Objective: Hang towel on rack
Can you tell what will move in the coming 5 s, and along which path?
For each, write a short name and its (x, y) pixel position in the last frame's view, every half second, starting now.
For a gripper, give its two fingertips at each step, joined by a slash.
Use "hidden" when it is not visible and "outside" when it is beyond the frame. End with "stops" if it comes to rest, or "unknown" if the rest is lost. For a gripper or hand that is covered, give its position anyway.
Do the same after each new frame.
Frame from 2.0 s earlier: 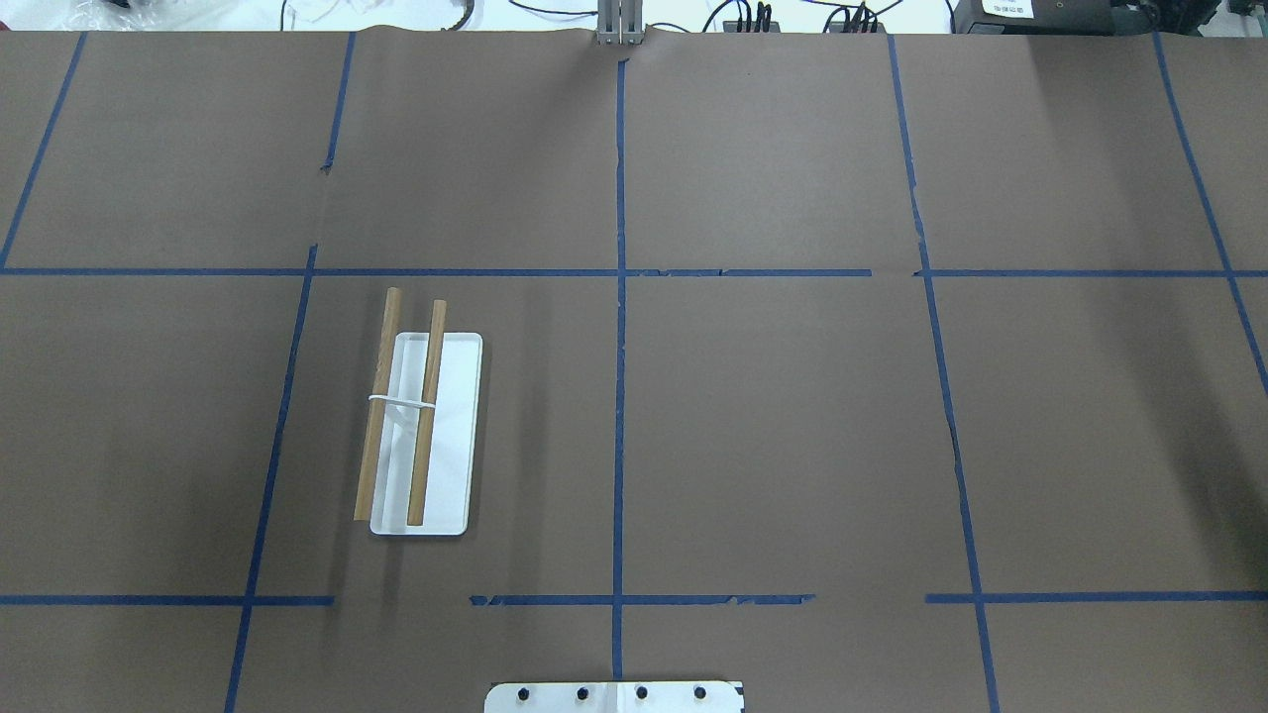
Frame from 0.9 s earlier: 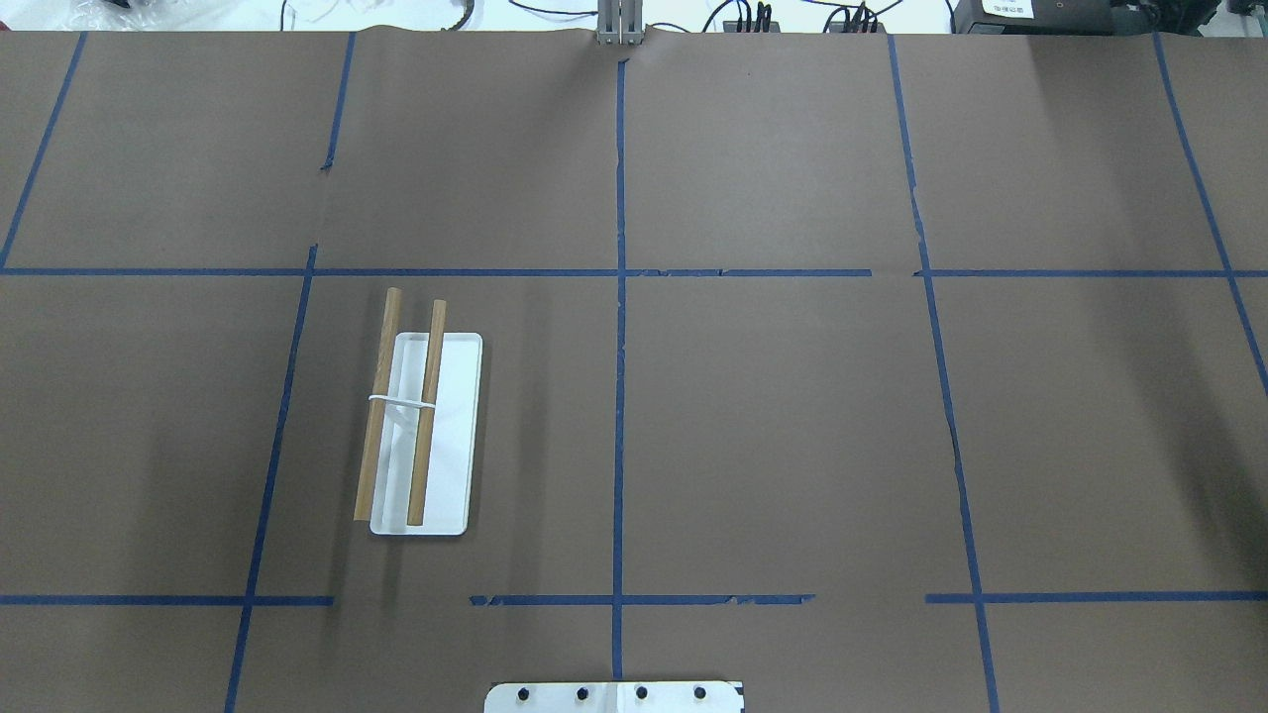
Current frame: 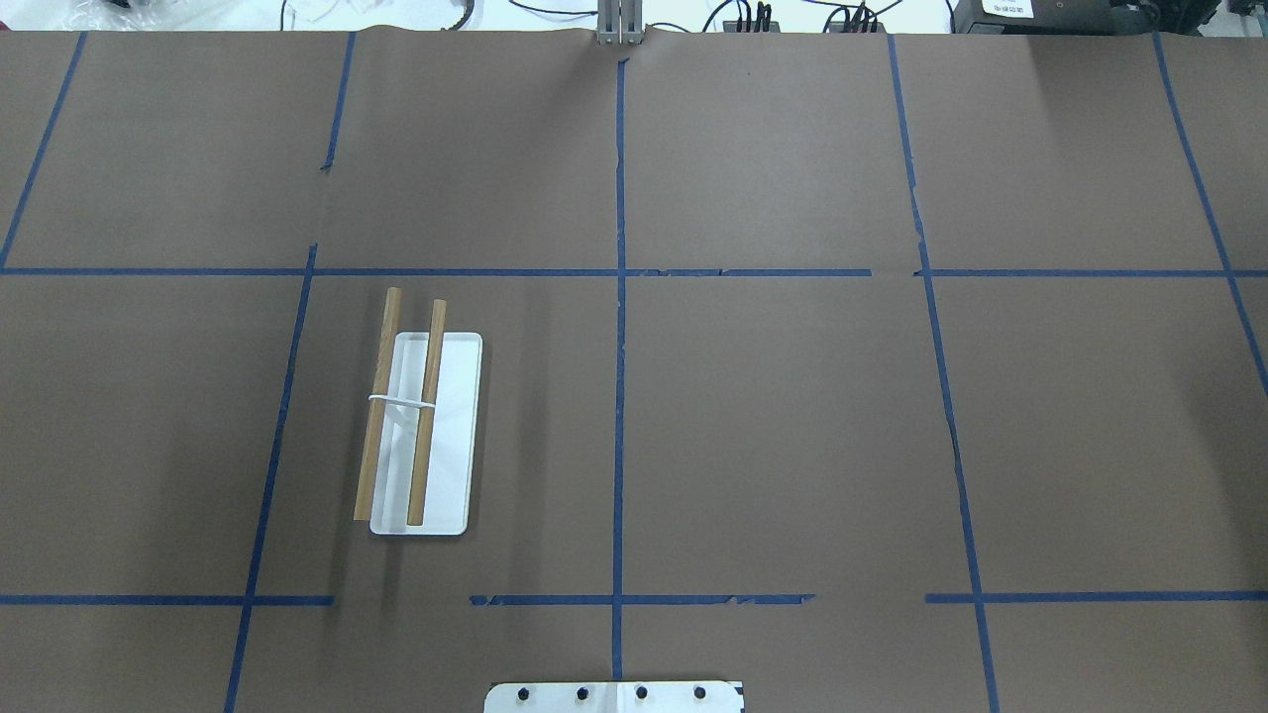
purple towel: hidden hidden hidden hidden hidden hidden (1254, 345) (1044, 349) (823, 353) (617, 356) (602, 353)
robot's left gripper: outside outside outside outside outside outside outside (23, 188)/(77, 177) (231, 177)/(293, 145) (421, 222)/(490, 165) (485, 266)/(553, 203)
robot's right gripper: outside outside outside outside outside outside outside (1102, 235)/(1103, 235) (796, 256)/(798, 256) (637, 301)/(638, 302) (595, 302)/(596, 302)

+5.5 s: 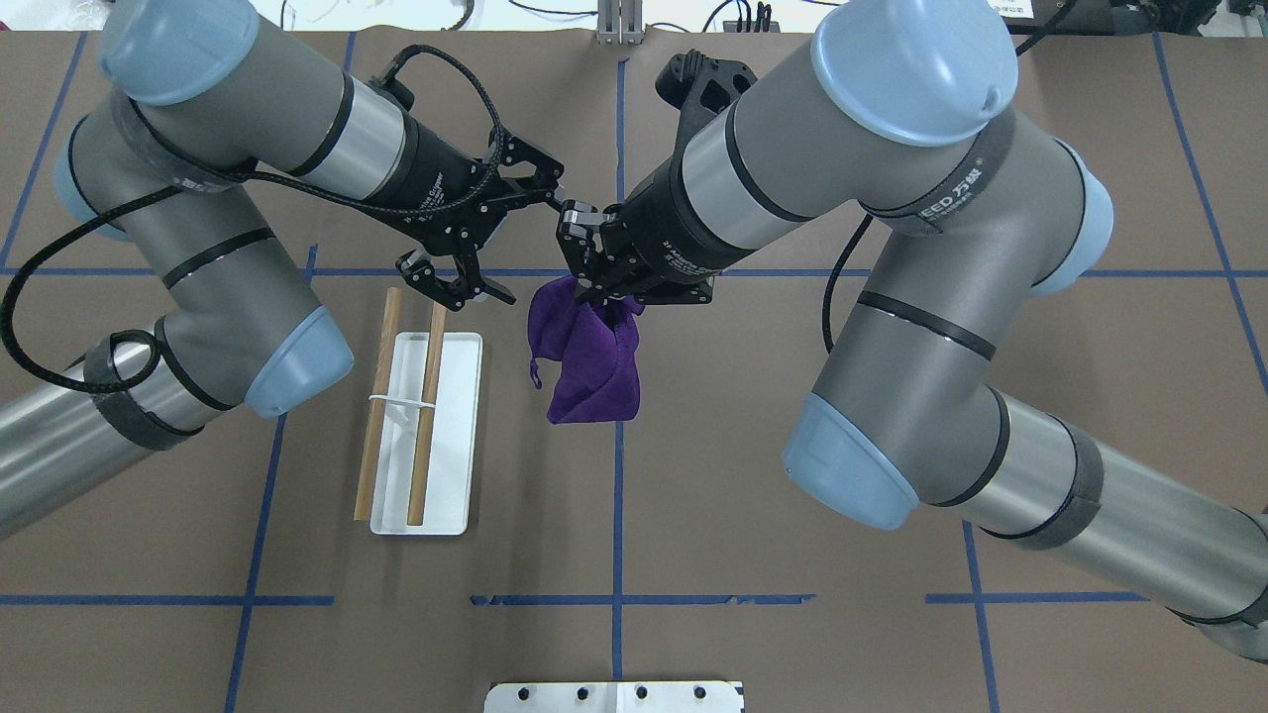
purple towel: (588, 351) (587, 347) (579, 339) (587, 341) (577, 343) (532, 315) (448, 340) (409, 337) stops
robot's left gripper: (512, 293)/(570, 221) (528, 311)/(579, 238) (532, 313)/(580, 242) (559, 287)/(564, 280) (557, 284)/(558, 283) (516, 286)/(518, 284) (409, 319)/(410, 318) (326, 318)/(328, 317) (318, 325)/(327, 319) (289, 337)/(339, 308) (250, 327)/(318, 304)
robot's right gripper: (585, 295)/(586, 296) (582, 289)/(583, 290) (575, 282)/(576, 282) (574, 282)/(575, 283) (576, 292)/(596, 300) (635, 285)/(715, 320) (734, 259)/(814, 300) (762, 252)/(840, 294) (779, 247)/(856, 289) (789, 243)/(865, 286) (882, 232)/(956, 275)

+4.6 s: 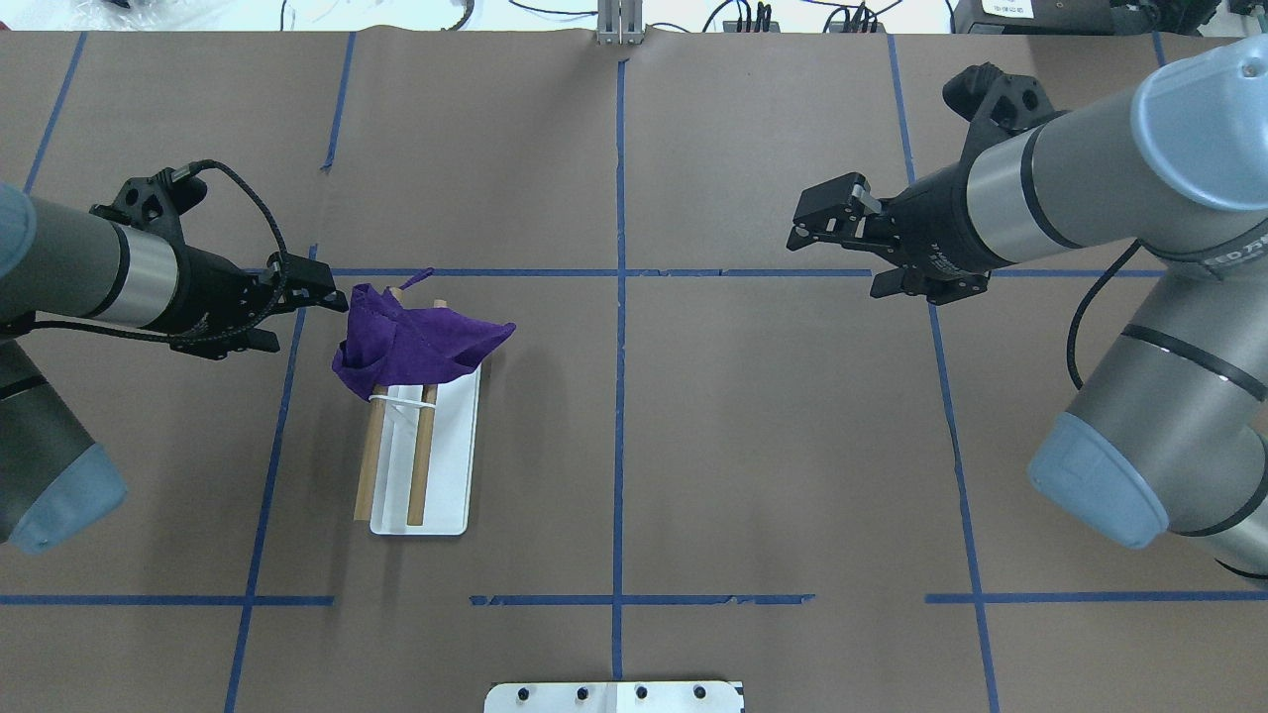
robot's left gripper: (282, 338)/(340, 306) (225, 315)/(294, 298) (61, 268)/(134, 281) outside outside outside outside outside outside stops
robot's right gripper: (800, 241)/(876, 284) (912, 232)/(987, 272) (1080, 259)/(1162, 279) outside outside outside outside outside outside outside outside

